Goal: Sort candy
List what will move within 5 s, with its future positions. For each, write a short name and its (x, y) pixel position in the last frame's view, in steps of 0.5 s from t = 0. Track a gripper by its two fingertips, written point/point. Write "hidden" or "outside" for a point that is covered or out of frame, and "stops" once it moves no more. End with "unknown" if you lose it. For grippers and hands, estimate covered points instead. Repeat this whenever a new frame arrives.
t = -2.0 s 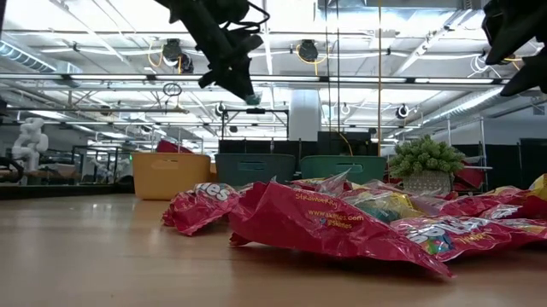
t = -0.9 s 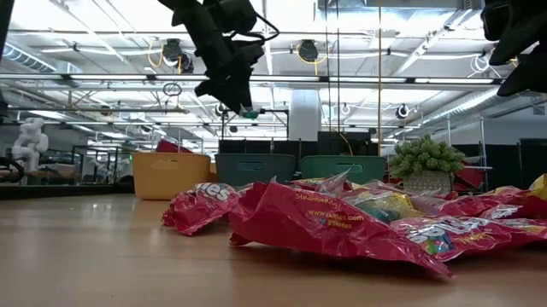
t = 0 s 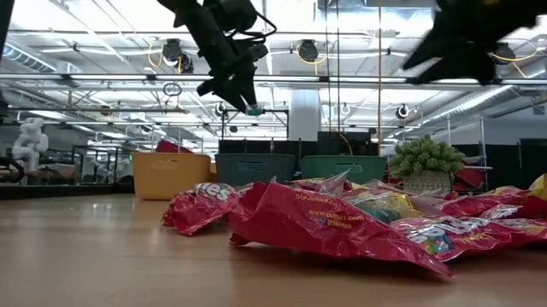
green wrapped candy: (255, 111) (258, 108) (260, 107) (261, 107) (264, 105) (264, 148) hidden hidden hidden hidden hidden
robot's left gripper: (246, 112)/(254, 107) (250, 110)/(258, 105) (251, 110)/(260, 104) (250, 110)/(260, 103) (255, 107)/(265, 99) (269, 96)/(278, 87) (262, 101)/(267, 95) (234, 106)/(238, 101) (223, 69)/(225, 62) (221, 56)/(223, 48) (185, 50)/(182, 39)
robot's right gripper: (399, 69)/(409, 83) (308, 59)/(320, 67) (272, 92)/(283, 100) (270, 91)/(274, 95) (271, 96)/(271, 96) (275, 106)/(275, 106) (306, 85)/(306, 85) (378, 95)/(383, 101) (449, 82)/(458, 96) (493, 123)/(504, 129) (485, 190)/(505, 188)

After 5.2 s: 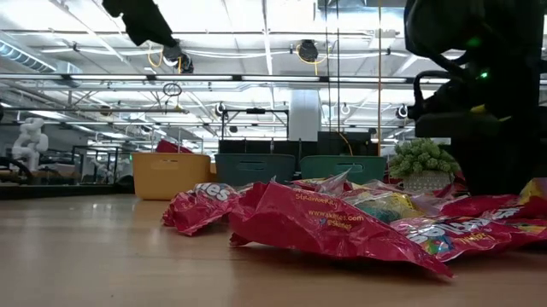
yellow candy packet: (518, 196) (503, 146) (413, 98) (344, 94) hidden hidden hidden hidden hidden hidden hidden
yellow candy packet: hidden hidden hidden hidden hidden hidden hidden hidden hidden (356, 182) (350, 126)
robot's left gripper: (173, 47)/(169, 36) (163, 50)/(158, 40) (164, 50)/(158, 40) (171, 56)/(170, 52) (170, 56)/(170, 52) (166, 49)/(167, 43) (164, 46)/(164, 40) stops
robot's right gripper: (486, 222)/(507, 218) (499, 153)/(502, 153) (446, 92)/(447, 92) (345, 101)/(345, 101) (328, 119)/(336, 123) (325, 116)/(343, 124) (347, 117)/(366, 123) (323, 83)/(343, 97) (326, 162)/(356, 168) (346, 209)/(361, 208) (356, 127)/(357, 128)

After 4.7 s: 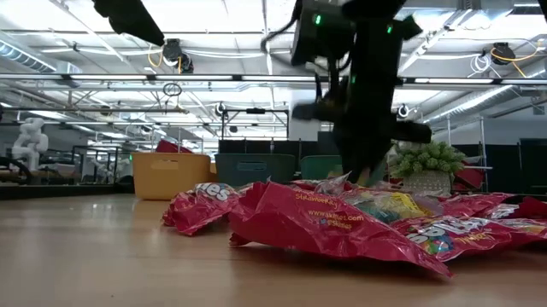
yellow candy packet: (356, 182) (346, 89) (339, 107) hidden hidden hidden hidden hidden hidden hidden hidden
yellow candy packet: hidden hidden hidden hidden hidden hidden hidden (329, 145) (334, 87) (340, 115) (342, 129)
robot's right gripper: (351, 188)/(353, 188) (349, 89)/(349, 90) (339, 107)/(343, 109) (335, 115)/(352, 121) (332, 105)/(348, 114) (315, 107)/(331, 117) (310, 204)/(330, 206) (339, 189)/(340, 189) (340, 90)/(340, 90) (345, 117)/(345, 117) (346, 130)/(346, 130)

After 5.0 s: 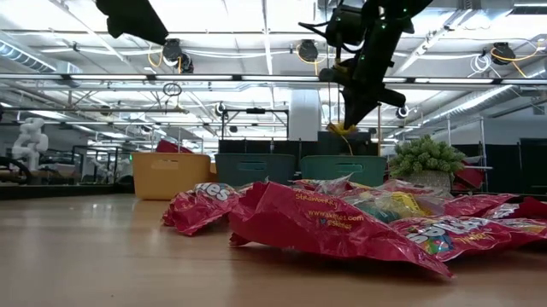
robot's left gripper: (166, 45)/(168, 37) (162, 51)/(165, 46) (158, 55)/(165, 47) stops
robot's right gripper: (346, 130)/(346, 130) (344, 129)/(353, 132) (349, 131)/(368, 135) (336, 121)/(352, 128) (314, 91)/(333, 105) (300, 147)/(328, 155) (264, 194)/(293, 199) (261, 189)/(288, 192) (263, 185)/(288, 186) (265, 205)/(269, 205) (280, 112)/(281, 113)

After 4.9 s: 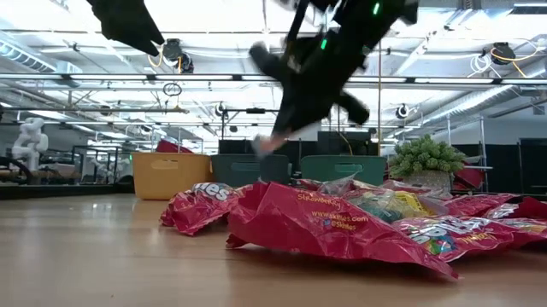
pink wrapped candy: (272, 142) (284, 55) (261, 98) hidden hidden hidden hidden hidden hidden hidden hidden
pink wrapped candy: hidden hidden hidden hidden hidden hidden hidden hidden hidden (272, 80) (244, 83)
robot's right gripper: (278, 132)/(278, 133) (286, 53)/(287, 54) (263, 99)/(264, 100) (254, 108)/(265, 119) (261, 88)/(274, 105) (309, 78)/(315, 92) (293, 146)/(296, 148) (287, 186)/(291, 183) (297, 205)/(299, 202) (283, 101)/(283, 101) (241, 77)/(242, 78)

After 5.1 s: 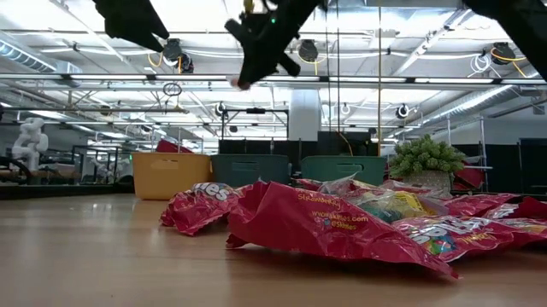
red wrapped candy: hidden hidden hidden hidden hidden hidden hidden (295, 130) (264, 129) hidden hidden
green plastic bin: (343, 177) (343, 177) (343, 177) (346, 177) (351, 177) (355, 177) (357, 178) stops
robot's right gripper: (240, 85)/(242, 86) (253, 107)/(268, 113) (260, 108)/(273, 115) (294, 140)/(297, 142) (293, 171)/(294, 170) (296, 198)/(297, 195) (296, 199)/(297, 198) (314, 150)/(314, 150) (246, 105)/(246, 105) (251, 112)/(262, 117) (311, 133)/(321, 133)

